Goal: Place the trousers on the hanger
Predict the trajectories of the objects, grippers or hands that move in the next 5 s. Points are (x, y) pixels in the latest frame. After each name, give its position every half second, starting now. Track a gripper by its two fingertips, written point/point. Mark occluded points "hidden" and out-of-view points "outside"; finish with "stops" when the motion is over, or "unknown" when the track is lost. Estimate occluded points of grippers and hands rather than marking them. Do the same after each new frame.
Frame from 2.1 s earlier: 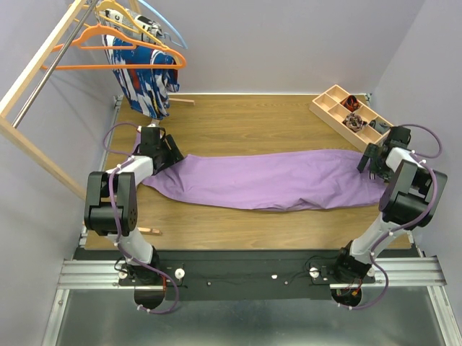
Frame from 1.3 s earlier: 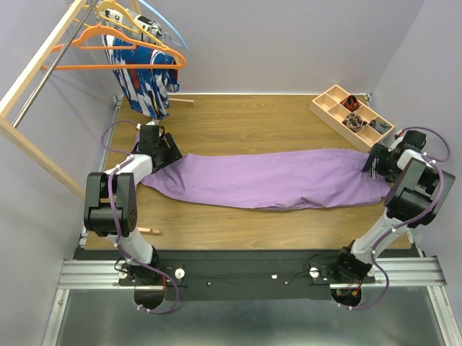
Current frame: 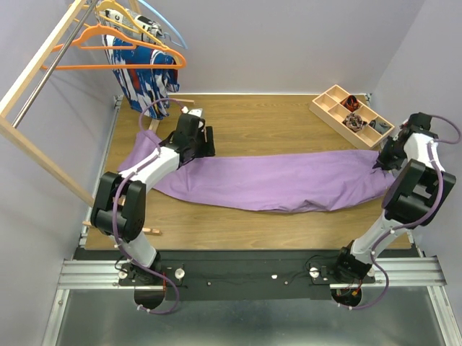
purple trousers: (261, 180) (273, 172) (273, 165) (259, 164) (247, 164) (241, 167) stops
robot's left gripper: (197, 151)/(213, 150) (252, 154)/(266, 159) (288, 159)/(300, 167) (305, 177)/(315, 185) (270, 158)/(280, 162) (268, 161)/(278, 164) (265, 172)/(275, 173) (261, 174)/(270, 175) (266, 175)/(273, 176) (263, 184)/(272, 182) (265, 177)/(275, 172)
robot's right gripper: (376, 168)/(376, 168) (396, 150)/(396, 150) (394, 131)/(394, 131) (357, 130)/(357, 130) (324, 136)/(324, 136) (292, 156)/(292, 156) (266, 158)/(281, 163) (278, 144)/(296, 152) (285, 170)/(302, 179) (282, 176)/(298, 184) (280, 180)/(294, 187)

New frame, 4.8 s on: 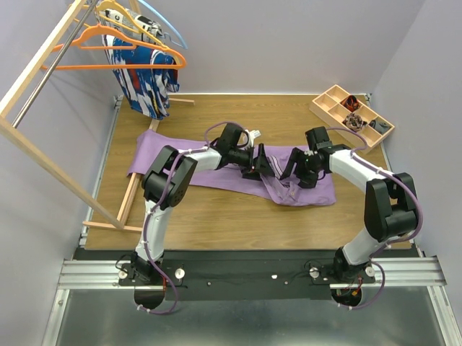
purple trousers: (240, 169) (239, 169) (238, 169) (235, 168) (229, 163) (225, 158) (223, 159) (222, 160) (225, 161) (243, 166) (256, 169)
robot's left gripper: (265, 179)/(275, 175) (267, 174)/(279, 168) (275, 173)/(279, 171) (275, 164)/(275, 164) (255, 132)/(255, 132) (233, 131)/(233, 131) (225, 134)/(225, 134) (223, 135)/(223, 135) (227, 139)/(227, 139) (254, 151)/(254, 151) (265, 154)/(265, 154)
robot's right gripper: (281, 178)/(296, 186) (279, 181)/(294, 187) (280, 183)/(295, 189) (286, 155)/(303, 163) (303, 150)/(321, 160) (292, 155)/(307, 162) (282, 160)/(294, 165) (279, 169)/(284, 171) (288, 173)/(288, 173) (325, 179)/(325, 179) (340, 175)/(357, 178)

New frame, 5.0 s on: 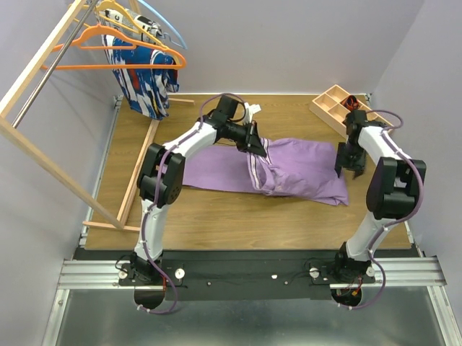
purple trousers: (256, 169) (249, 167) (248, 165) (244, 159) (241, 156) (241, 156) (240, 160) (241, 163) (243, 163) (266, 172) (271, 174)
robot's left gripper: (266, 155)/(266, 155) (263, 146)/(263, 146) (268, 135)/(268, 135) (267, 129)/(267, 129) (266, 125)/(266, 125) (267, 127)/(267, 127) (267, 123)/(272, 116) (256, 146)/(265, 142) (264, 159)/(273, 158) (289, 170)/(299, 171) (267, 147)/(279, 149)
robot's right gripper: (340, 177)/(353, 179) (307, 146)/(328, 149) (247, 158)/(267, 157) (239, 152)/(263, 152) (253, 148)/(278, 150) (261, 152)/(276, 152) (283, 153)/(283, 153) (300, 157)/(300, 157) (307, 163)/(307, 163) (330, 169)/(330, 169) (332, 167)/(332, 167)

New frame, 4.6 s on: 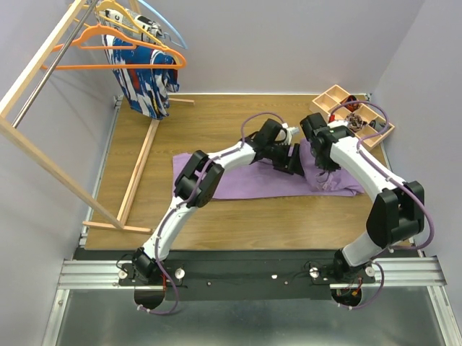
purple trousers: (271, 174) (271, 174) (271, 174) (271, 174) (272, 174) (272, 174) (270, 174) (270, 174) (267, 170) (251, 172) (237, 178)
robot's left gripper: (293, 172)/(302, 173) (244, 140)/(257, 140) (172, 182)/(189, 176) (165, 196)/(176, 191) (178, 189)/(178, 188) (185, 164)/(185, 164) (189, 158)/(189, 158) (168, 177)/(174, 175) (167, 157)/(179, 154) (199, 145)/(209, 143) (207, 158)/(216, 155)
robot's right gripper: (333, 169)/(333, 169) (331, 167)/(331, 167) (328, 165)/(328, 165) (325, 164)/(325, 164) (325, 164)/(325, 164) (325, 164)/(325, 164) (325, 164)/(325, 164) (324, 163)/(324, 163) (305, 148)/(305, 148) (267, 151)/(267, 151) (245, 165)/(245, 165)

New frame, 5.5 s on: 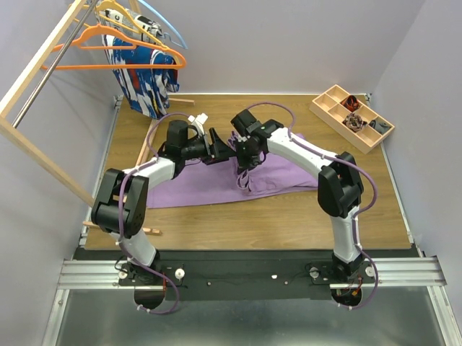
purple trousers: (235, 177) (237, 178) (238, 178) (238, 178) (238, 177) (238, 177) (238, 176) (238, 176) (238, 176) (233, 170) (225, 169)
robot's left gripper: (229, 157)/(236, 153) (231, 157)/(238, 151) (236, 153)/(243, 148) (235, 154)/(242, 147) (232, 161)/(240, 154) (231, 161)/(240, 154) (228, 162)/(239, 154) (227, 160)/(239, 152) (232, 166)/(239, 162) (238, 154)/(238, 154) (215, 141)/(215, 141)
robot's right gripper: (239, 173)/(240, 173) (241, 175)/(260, 174) (244, 171)/(264, 169) (244, 170)/(267, 169) (241, 164)/(262, 165) (239, 160)/(258, 160) (249, 150)/(268, 150) (263, 152)/(283, 154) (274, 152)/(294, 156) (295, 147)/(315, 152) (294, 145)/(314, 148)

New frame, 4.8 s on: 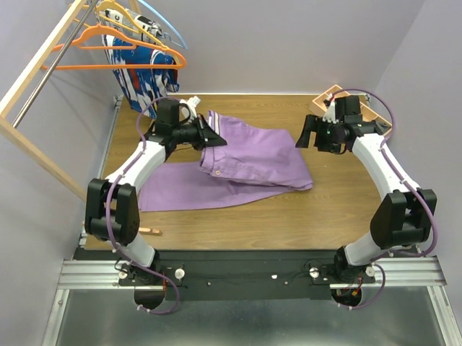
purple trousers: (230, 167) (218, 171) (216, 174) (216, 174) (229, 172) (243, 171) (258, 171) (249, 172) (242, 174) (239, 178) (237, 181)
robot's left gripper: (226, 143)/(226, 143) (203, 149)/(203, 149) (196, 157)/(196, 157) (196, 158)/(196, 158) (196, 158)/(196, 158) (222, 150)/(222, 150) (245, 147)/(245, 147) (239, 142)/(239, 142) (213, 152)/(213, 152) (209, 165)/(209, 165) (206, 171)/(206, 171)
robot's right gripper: (297, 145)/(318, 149) (287, 149)/(303, 152) (279, 158)/(292, 160) (273, 158)/(282, 160) (271, 169)/(271, 169) (312, 161)/(312, 161) (336, 167)/(357, 173) (335, 166)/(357, 172) (313, 155)/(330, 161) (301, 161)/(314, 167) (291, 165)/(297, 168)

